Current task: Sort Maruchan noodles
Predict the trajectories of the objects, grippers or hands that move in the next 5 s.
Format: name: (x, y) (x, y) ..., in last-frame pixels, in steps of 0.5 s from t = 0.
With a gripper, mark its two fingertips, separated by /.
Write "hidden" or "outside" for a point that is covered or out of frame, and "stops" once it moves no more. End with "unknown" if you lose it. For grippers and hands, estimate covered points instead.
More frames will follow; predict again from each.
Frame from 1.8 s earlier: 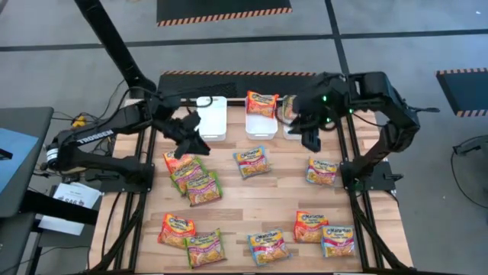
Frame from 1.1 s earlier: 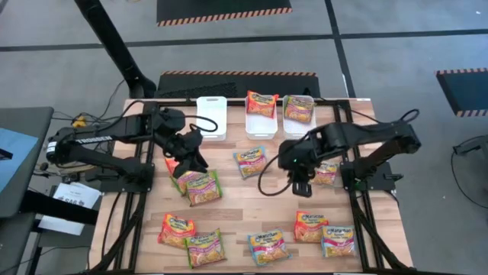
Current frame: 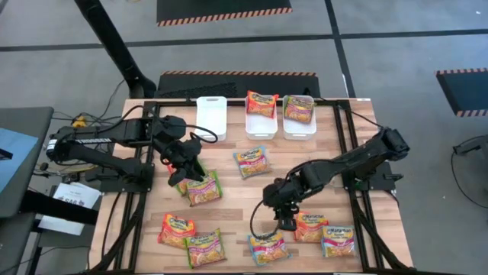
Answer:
blue Maruchan noodle packet: (269, 247) (269, 247) (269, 247) (269, 248) (270, 249) (271, 251) (271, 254) (268, 235) (258, 202) (249, 170) (246, 155)
robot's left gripper: (205, 175)/(203, 180) (205, 176)/(203, 180) (204, 176)/(203, 180) (203, 174)/(202, 179) (203, 174)/(202, 178) (202, 174)/(201, 179) (202, 174)/(201, 179) (204, 169)/(203, 174) (203, 161)/(204, 167) (215, 139)/(220, 143) (228, 135)/(233, 138)
robot's right gripper: (275, 221)/(274, 211) (270, 234)/(269, 225) (266, 237)/(265, 228) (266, 242)/(265, 233) (262, 241)/(262, 232) (267, 242)/(267, 234) (268, 241)/(268, 238) (264, 224)/(264, 223) (260, 192)/(260, 192) (250, 160)/(250, 160) (249, 144)/(249, 144)

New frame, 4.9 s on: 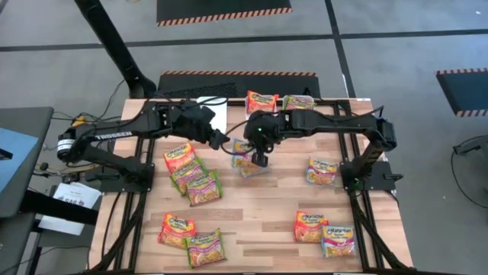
blue Maruchan noodle packet: (246, 155) (246, 153) (246, 152) (245, 152) (240, 152) (229, 133) (212, 100) (210, 97) (213, 102) stops
robot's left gripper: (225, 136)/(230, 138) (236, 138)/(241, 141) (240, 143)/(244, 146) (242, 144)/(244, 146) (242, 145)/(243, 147) (223, 123)/(225, 125) (201, 87)/(203, 89) (206, 94)/(207, 95) (207, 95)/(209, 97) (203, 96)/(208, 100) (200, 82)/(205, 87)
robot's right gripper: (248, 146)/(248, 146) (248, 142)/(248, 142) (248, 142)/(248, 142) (247, 141)/(247, 141) (247, 143)/(248, 139) (249, 129)/(252, 119) (252, 110)/(256, 100) (256, 98)/(261, 90) stops

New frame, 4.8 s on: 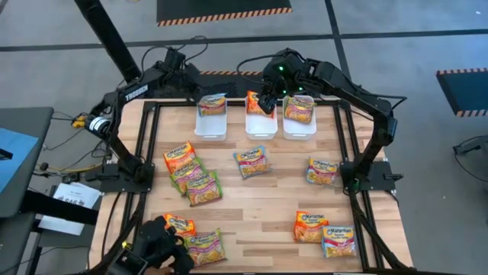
green Maruchan noodle packet: (204, 189) (204, 189) (204, 189) (204, 189) (204, 189) (204, 189) (204, 189) (204, 190) (205, 190) (215, 180) (230, 166)
robot's left gripper: (201, 87)/(206, 91) (200, 89)/(203, 93) (204, 125)/(204, 128) (199, 153)/(201, 157) (203, 167)/(205, 173) (207, 170)/(209, 176) (207, 171)/(209, 177) (206, 177)/(208, 183) (207, 182)/(207, 182) (218, 173)/(218, 173) (231, 160)/(231, 160)
robot's right gripper: (257, 97)/(262, 88) (261, 104)/(266, 96) (264, 110)/(269, 102) (265, 122)/(269, 113) (263, 131)/(266, 122) (263, 134)/(265, 124) (263, 134)/(265, 124) (263, 134)/(265, 124) (263, 134)/(266, 124) (273, 142)/(276, 132) (266, 149)/(267, 139)

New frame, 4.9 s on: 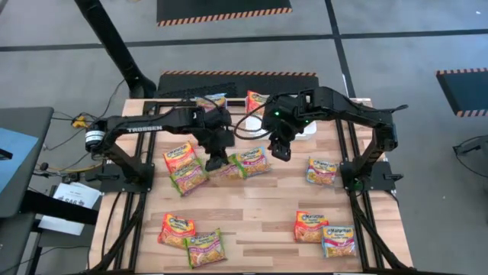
green Maruchan noodle packet: (228, 167) (242, 158) (247, 155) (252, 153) (255, 153) (266, 142) (279, 128) (290, 106) (295, 108) (297, 113) (300, 117)
robot's left gripper: (229, 162)/(229, 162) (240, 153)/(240, 153) (248, 150)/(248, 150) (254, 146)/(254, 146) (258, 143)/(258, 143) (254, 133)/(254, 133) (245, 120)/(245, 120) (239, 102)/(239, 102) (235, 94)/(235, 94) (233, 90)/(233, 90) (233, 89)/(233, 89)
robot's right gripper: (268, 150)/(269, 139) (256, 148)/(258, 139) (255, 151)/(260, 142) (255, 149)/(260, 140) (260, 146)/(262, 142) (269, 144)/(269, 144) (281, 124)/(281, 123) (290, 99)/(290, 99) (294, 101)/(294, 101) (296, 100)/(296, 100) (298, 102)/(299, 99)

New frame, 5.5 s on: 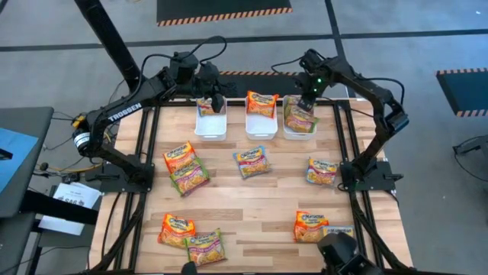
orange Maruchan noodle packet: (311, 227) (311, 227) (311, 227) (311, 227) (311, 227) (311, 228) (311, 228) (308, 227) (301, 222) (288, 204) (272, 174)
robot's left gripper: (233, 89)/(233, 89) (227, 97)/(227, 97) (214, 109)/(214, 109) (211, 118)/(211, 118) (211, 130)/(211, 130) (212, 135)/(212, 135) (212, 133)/(212, 133) (212, 132)/(212, 132) (212, 132)/(212, 132) (211, 128)/(211, 128) (210, 123)/(210, 123)
robot's right gripper: (303, 103)/(307, 97) (297, 126)/(300, 122) (299, 156)/(301, 151) (306, 191)/(307, 184) (302, 212)/(301, 204) (301, 214)/(302, 206) (303, 217)/(303, 210) (302, 217)/(303, 214) (298, 214)/(298, 214) (282, 197)/(282, 196) (272, 171)/(272, 171)

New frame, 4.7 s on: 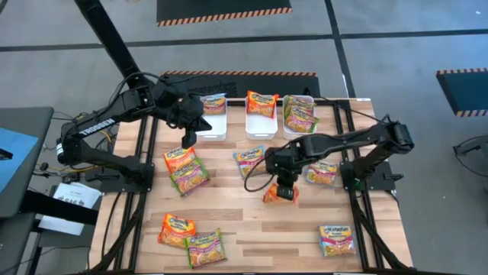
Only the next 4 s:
orange Maruchan noodle packet: (281, 193) (266, 160) (267, 119) (268, 78) (261, 84) (262, 91) (263, 91) (263, 101) (264, 106)
robot's left gripper: (211, 128)/(211, 128) (210, 122)/(210, 122) (209, 114)/(209, 114) (205, 105)/(205, 105) stops
robot's right gripper: (278, 189)/(278, 189) (268, 153)/(268, 153) (271, 100)/(271, 100) (272, 69)/(272, 69) (263, 75)/(263, 75) (262, 83)/(262, 83) (262, 83)/(262, 83) (264, 93)/(264, 93) (264, 98)/(264, 98)

